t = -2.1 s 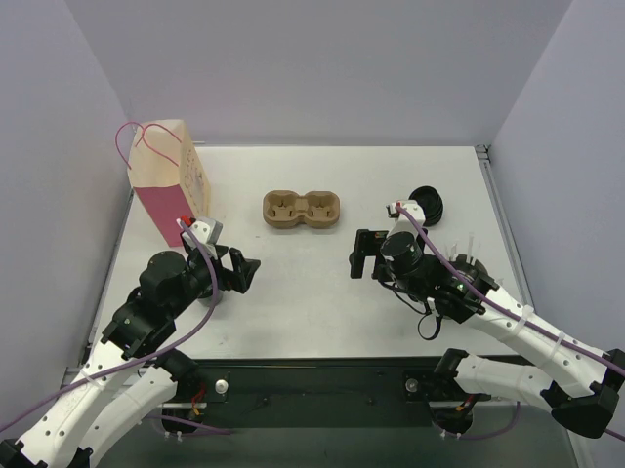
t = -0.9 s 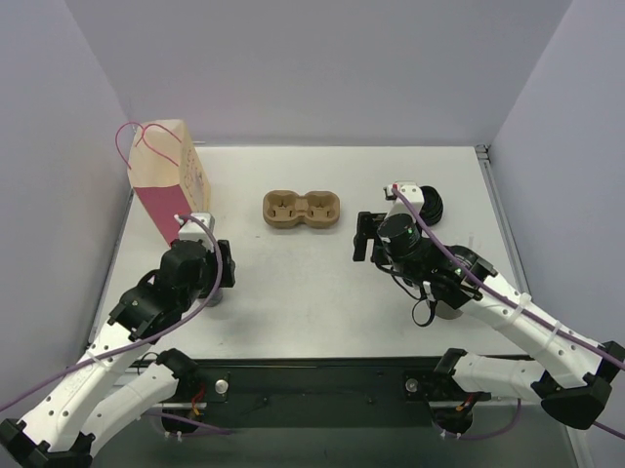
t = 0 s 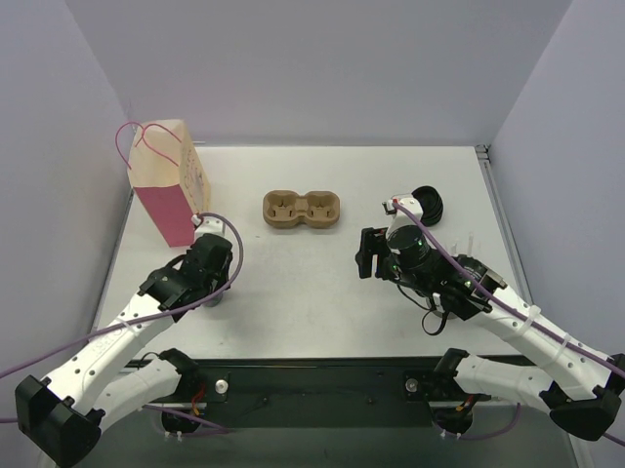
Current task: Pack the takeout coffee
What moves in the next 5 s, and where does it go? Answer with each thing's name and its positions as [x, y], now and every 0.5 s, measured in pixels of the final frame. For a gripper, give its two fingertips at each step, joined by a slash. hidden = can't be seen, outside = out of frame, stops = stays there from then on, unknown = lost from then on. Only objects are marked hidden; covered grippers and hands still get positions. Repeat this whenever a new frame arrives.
dark coffee cup: hidden hidden hidden hidden [210, 278] [216, 267] [220, 248] [265, 251] [292, 266] [304, 282] [300, 288]
black printed cup stack: [206, 288] [206, 288] [207, 287] [210, 286] [217, 285] [225, 283] stops
left gripper: [220, 283]/[205, 279] [219, 281]/[209, 278] [219, 278]/[212, 276] [218, 276]/[211, 274] [216, 272]/[209, 270] [215, 259]/[208, 257] [215, 243]/[209, 241] [269, 249]/[262, 246] [305, 267]/[299, 263] [322, 284]/[315, 281] [303, 269]/[288, 272]
right gripper: [363, 278]/[381, 278] [363, 279]/[381, 279] [363, 280]/[381, 280] [363, 281]/[381, 281] [363, 281]/[381, 281] [362, 282]/[380, 281] [365, 282]/[383, 282] [389, 282]/[407, 285] [403, 282]/[422, 287] stops

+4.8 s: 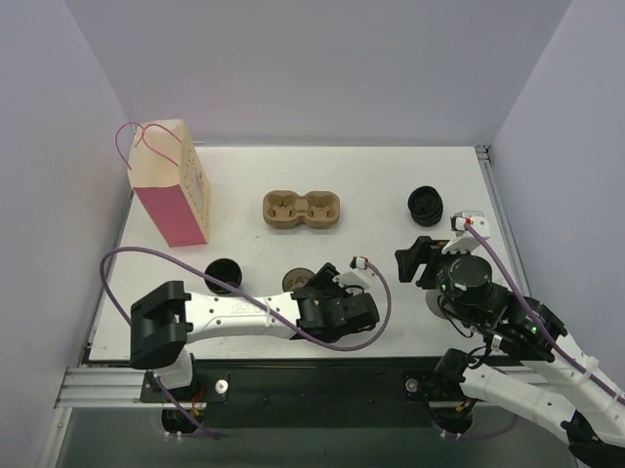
black printed cup stack: [225, 283] [225, 283] [219, 283] [199, 289] [174, 298] [169, 301] [169, 302] [178, 299] [192, 294] [203, 287] [158, 282]
left gripper: [323, 274]/[309, 286] [270, 261]/[253, 250] [261, 273]/[242, 266] [258, 280]/[236, 276] [239, 269]/[215, 270] [179, 256]/[161, 271] [160, 267]/[142, 289] [169, 272]/[154, 293] [184, 277]/[174, 291] [193, 275]/[187, 285] [160, 270]/[152, 275]
right gripper: [402, 282]/[421, 287] [399, 284]/[418, 288] [389, 278]/[406, 282] [377, 271]/[393, 273] [366, 265]/[382, 267] [363, 270]/[380, 271] [328, 282]/[345, 281] [285, 295]/[302, 291] [263, 302]/[279, 294] [249, 305]/[266, 295] [265, 298]/[282, 290]

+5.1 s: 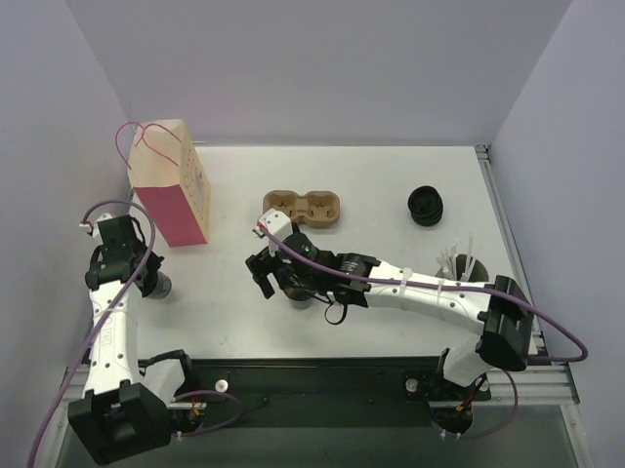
black printed cup stack: [149, 282] [148, 291] [162, 290] [169, 285] [173, 282] [173, 280] [145, 282] [147, 290] [150, 290] stops
left gripper: [154, 269]/[146, 274] [161, 275]/[147, 279] [168, 272]/[151, 284] [166, 273]/[154, 283] [165, 272]/[156, 280] [163, 273]/[155, 280] [150, 270]/[142, 273] [158, 273]/[150, 277] [163, 273]/[153, 277] [171, 267]/[153, 271] [197, 234]/[177, 218]
right gripper: [268, 297]/[285, 290] [282, 294]/[300, 287] [297, 285]/[316, 279] [314, 280]/[333, 276] [324, 277]/[344, 273] [328, 271]/[350, 267] [329, 273]/[351, 269] [330, 273]/[351, 269] [332, 273]/[353, 269] [341, 272]/[363, 268] [368, 231]/[387, 231]

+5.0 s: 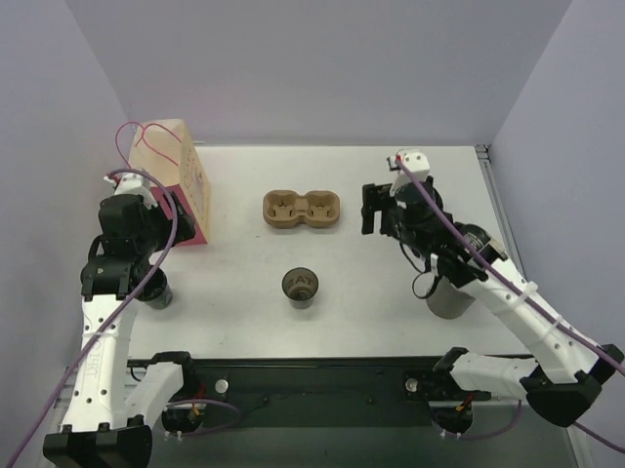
black cup lid: [426, 202] [426, 202] [426, 202] [426, 202] [426, 202] [426, 202] [426, 202] [423, 198] [400, 199] [347, 206] [308, 211]
left gripper: [193, 234]/[174, 218] [265, 242]/[241, 219] [260, 253]/[235, 238] [254, 259]/[228, 249] [250, 257]/[225, 248] [253, 259]/[227, 251] [254, 260]/[228, 252] [254, 261]/[228, 252] [257, 256]/[235, 247] [267, 244]/[251, 233] [284, 236]/[276, 224]
right gripper: [366, 233]/[386, 233] [405, 183]/[424, 185] [415, 188]/[433, 187] [422, 191]/[438, 190] [424, 193]/[439, 191] [427, 193]/[439, 191] [431, 194]/[437, 191] [428, 191]/[434, 188] [406, 194]/[411, 193] [355, 206]/[358, 209] [315, 214]/[317, 219]

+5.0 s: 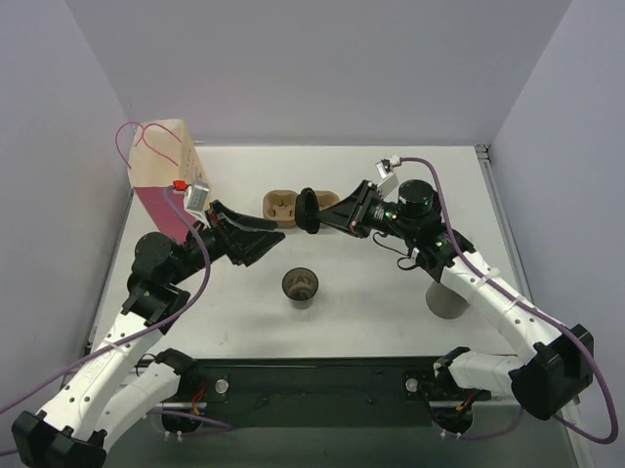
black cup lid: [308, 211] [298, 213] [294, 216] [286, 222] [289, 247] [296, 272] [300, 284] stops
left gripper: [284, 236]/[276, 224] [287, 234]/[280, 222] [295, 232]/[293, 225] [289, 233]/[287, 227] [289, 254]/[285, 248] [301, 274]/[295, 271] [306, 284]/[300, 281] [306, 284]/[300, 281] [307, 284]/[300, 281] [308, 284]/[301, 281] [316, 289]/[301, 282]
right gripper: [314, 214]/[316, 219] [304, 218]/[306, 223] [299, 222]/[301, 227] [308, 233]/[320, 243] [350, 245]/[373, 265] [369, 253]/[388, 276] [379, 257]/[395, 282] stops

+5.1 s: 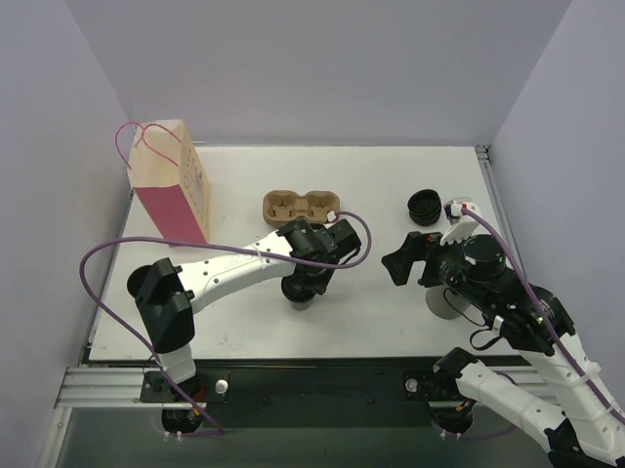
dark coffee cup: [300, 288] [300, 288] [300, 288] [302, 288] [304, 288] [305, 288] [306, 288] [308, 288] [310, 289] [315, 289] [315, 289]
black cup lid: [300, 284] [300, 284] [300, 284] [301, 283] [303, 283] [305, 283] [306, 283] [308, 284] [310, 285] [315, 284] [315, 284]
left gripper: [317, 290]/[301, 282] [292, 269]/[268, 263] [283, 280]/[273, 267] [287, 280]/[279, 267] [290, 280]/[282, 268] [292, 280]/[285, 269] [294, 281]/[287, 270] [296, 282]/[291, 271] [298, 284]/[295, 272] [302, 285]/[299, 272] [304, 285]/[302, 272]
right gripper: [382, 259]/[397, 285] [365, 262]/[385, 284] [316, 275]/[342, 272] [308, 272]/[328, 270] [306, 271]/[325, 270] [305, 272]/[325, 270] [304, 272]/[324, 269] [305, 273]/[325, 270] [306, 274]/[326, 270] [315, 273]/[335, 271] [330, 276]/[348, 276]

